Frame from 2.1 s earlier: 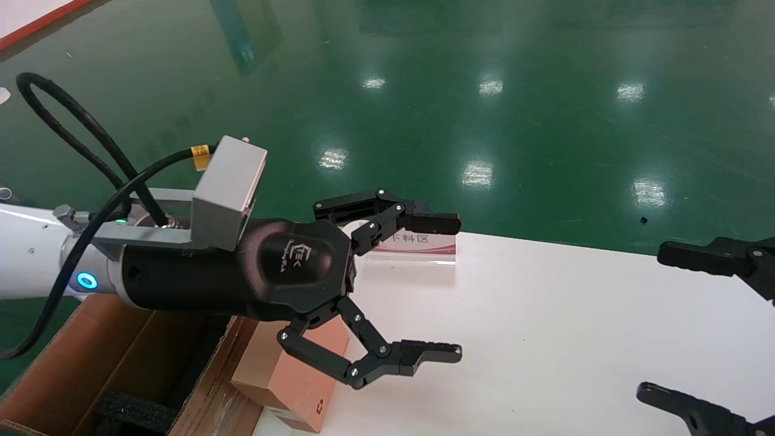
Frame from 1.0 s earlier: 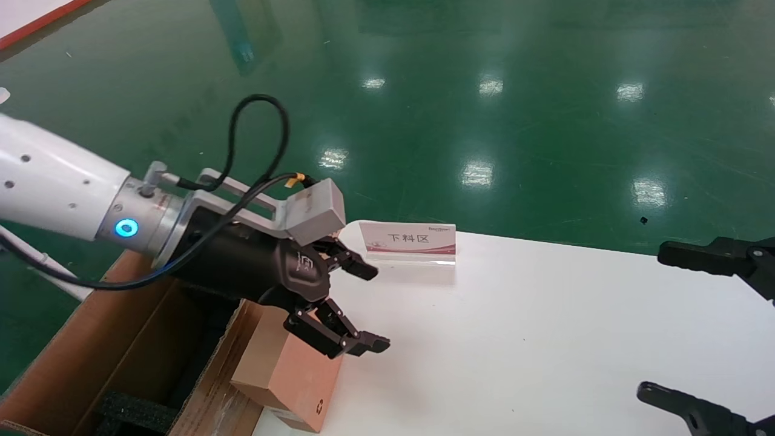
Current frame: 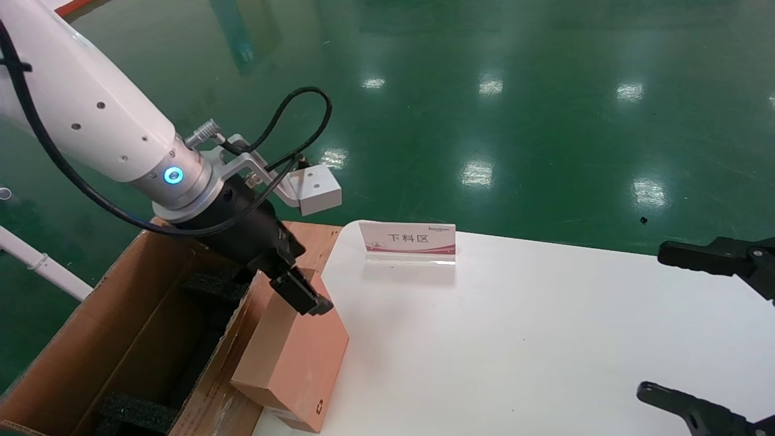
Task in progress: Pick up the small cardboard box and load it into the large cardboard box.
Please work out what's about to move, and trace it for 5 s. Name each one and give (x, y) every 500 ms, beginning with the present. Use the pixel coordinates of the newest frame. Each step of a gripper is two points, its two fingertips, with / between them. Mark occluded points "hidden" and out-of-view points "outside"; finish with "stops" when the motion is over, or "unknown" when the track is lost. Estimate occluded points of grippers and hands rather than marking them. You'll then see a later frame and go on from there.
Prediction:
small cardboard box: (294, 354) (294, 354) (294, 354) (294, 353) (292, 352) (291, 351) (288, 352) (283, 352) (279, 291) (248, 153) (198, 213)
robot's left gripper: (329, 308)/(314, 262) (317, 315)/(297, 271) (305, 325)/(283, 282) (300, 346)/(278, 304) (297, 355)/(275, 312) (297, 354)/(276, 312) (296, 350)/(279, 317) (294, 343)/(285, 325) (303, 284)/(294, 269) (253, 174)/(242, 157) (162, 214)/(148, 198)
robot's right gripper: (646, 397)/(660, 251) (646, 397)/(660, 251) (646, 397)/(660, 251) (646, 397)/(660, 251) (646, 397)/(660, 251) (646, 396)/(659, 251) (637, 382)/(650, 257) (622, 345)/(630, 279) (619, 319)/(621, 300) stops

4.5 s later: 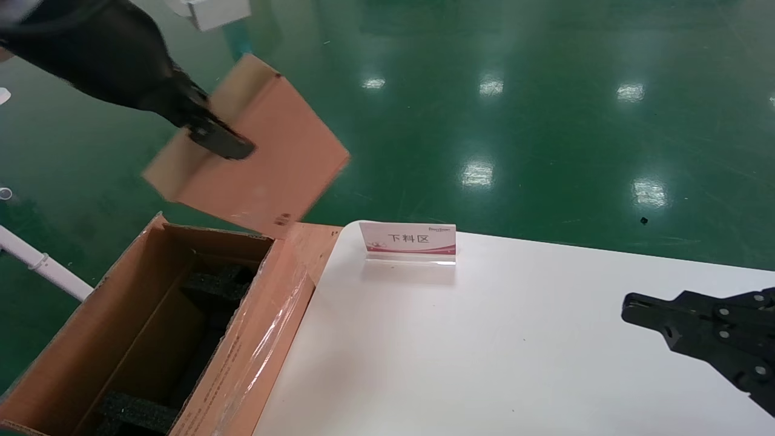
small cardboard box: (248, 153) (198, 213) (148, 274) (98, 334) (101, 331) (105, 329) (107, 328) (106, 329) (108, 318) (108, 319) (107, 332)
robot's left gripper: (253, 174)/(242, 157) (162, 214)/(148, 198) (120, 285)/(106, 272) (110, 315)/(96, 304) (109, 326)/(95, 316) (113, 319)/(99, 309) (120, 312)/(107, 301) (118, 314)/(105, 304) (120, 302)/(107, 292) (124, 298)/(111, 289) (118, 314)/(105, 305)
robot's right gripper: (619, 313)/(620, 306) (619, 313)/(620, 305) (619, 325)/(623, 294) (626, 357)/(636, 271) (642, 389)/(655, 254) (646, 397)/(660, 251) stops

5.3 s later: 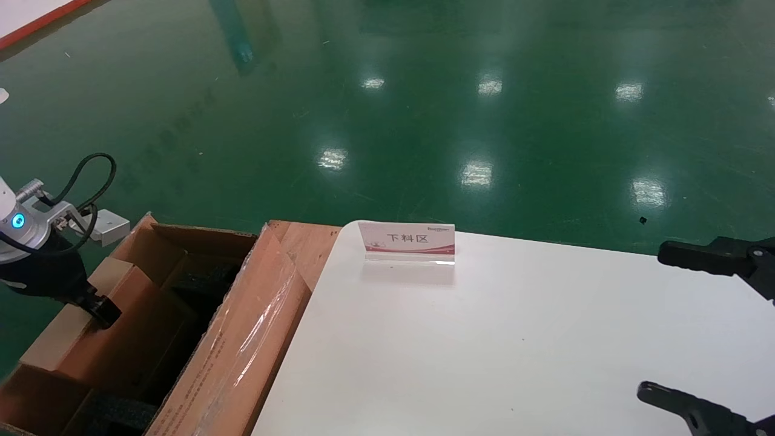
small cardboard box: (107, 338) (105, 339) (117, 341) (157, 356) (194, 371) stops
robot's left gripper: (115, 321)/(102, 313) (114, 326)/(101, 317) (116, 327)/(96, 314) (121, 329)/(90, 308) (160, 304)/(132, 273) (249, 270)/(233, 230) (303, 275)/(291, 230) (378, 309)/(371, 255) (442, 343)/(440, 273) (471, 359)/(472, 265) (449, 354)/(451, 241)

